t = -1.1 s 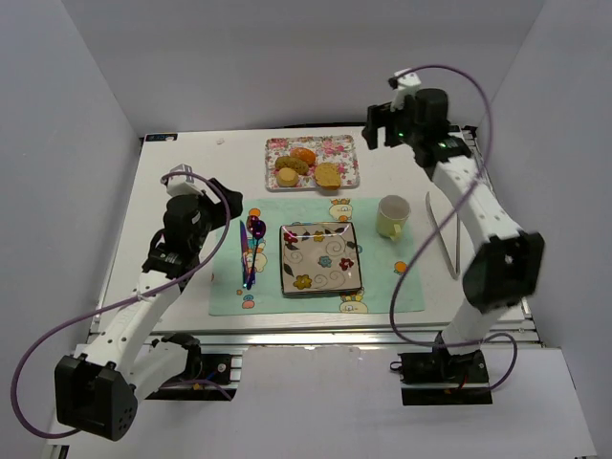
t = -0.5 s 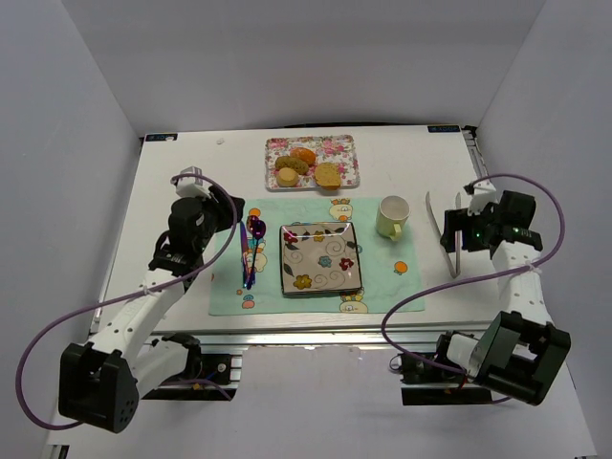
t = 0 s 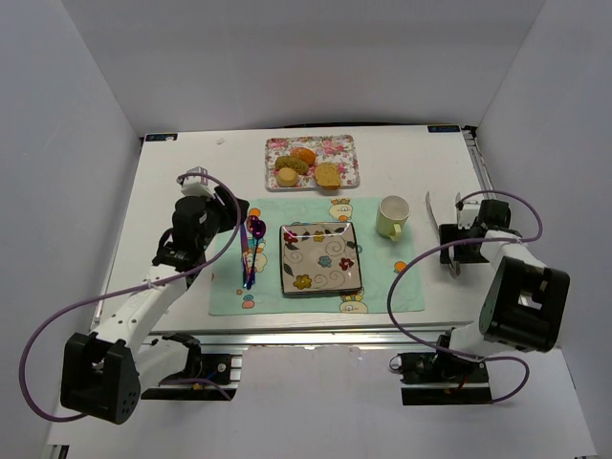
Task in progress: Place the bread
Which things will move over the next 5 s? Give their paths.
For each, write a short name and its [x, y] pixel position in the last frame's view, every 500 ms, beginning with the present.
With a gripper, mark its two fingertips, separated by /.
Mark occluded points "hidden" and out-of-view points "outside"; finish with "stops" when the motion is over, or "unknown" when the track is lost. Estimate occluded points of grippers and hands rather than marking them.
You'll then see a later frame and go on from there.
metal tongs: [448, 234] [448, 227] [437, 199] [360, 158] [328, 183] [320, 176] [319, 178] [319, 179] [318, 179] [334, 217] [346, 231]
small round bread: [287, 177] [287, 177] [287, 177] [287, 177] [287, 177] [287, 177] [287, 177] [286, 176] [284, 173] [293, 213] [304, 242]
robot's left gripper: [233, 206]/[247, 202] [229, 208]/[243, 204] [227, 209]/[241, 204] stops
robot's right gripper: [443, 260]/[470, 259] [444, 241]/[460, 242] [444, 209]/[447, 208] [361, 175]/[366, 167] [334, 197]/[337, 187] [328, 185]/[332, 174] [326, 188]/[331, 176] [326, 189]/[330, 178] [327, 189]/[328, 186] [342, 210]/[343, 207] [360, 260]/[362, 249]

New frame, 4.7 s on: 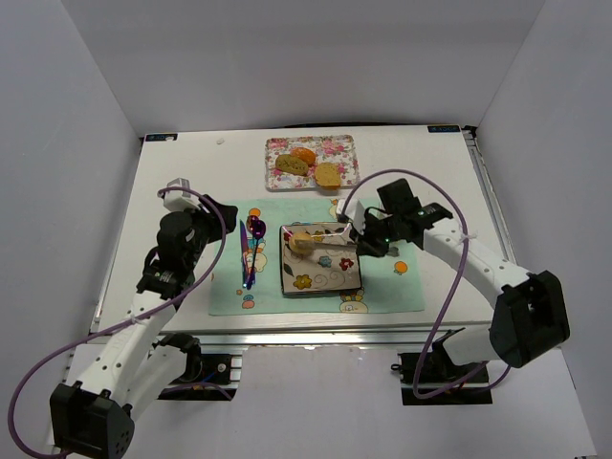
metal tongs: [346, 244] [346, 222] [349, 203] [355, 187] [358, 181] [358, 184] [358, 185] [362, 218] [372, 251] [399, 216] [424, 192]
yellow bread slice: [327, 175] [327, 175] [327, 174] [328, 173] [329, 172] [329, 173] [331, 169] [330, 201] [335, 239] stops
robot's left gripper: [221, 212]/[235, 207] [223, 211]/[237, 206] [223, 212]/[237, 206] [222, 212]/[237, 206] [223, 210]/[237, 205] [223, 210]/[237, 204] [223, 209]/[237, 204] [223, 209]/[237, 203] [227, 207]/[241, 202] [228, 208]/[242, 203] [245, 205]/[245, 205]
robot's right gripper: [357, 251]/[358, 247] [357, 250]/[360, 237] [352, 204]/[357, 193] [356, 195]/[361, 184] [357, 187]/[362, 176] [358, 193]/[363, 182] [362, 190]/[365, 184] [366, 191]/[368, 187] [385, 267]/[387, 263] [380, 260]/[384, 248] [440, 193]/[443, 192]

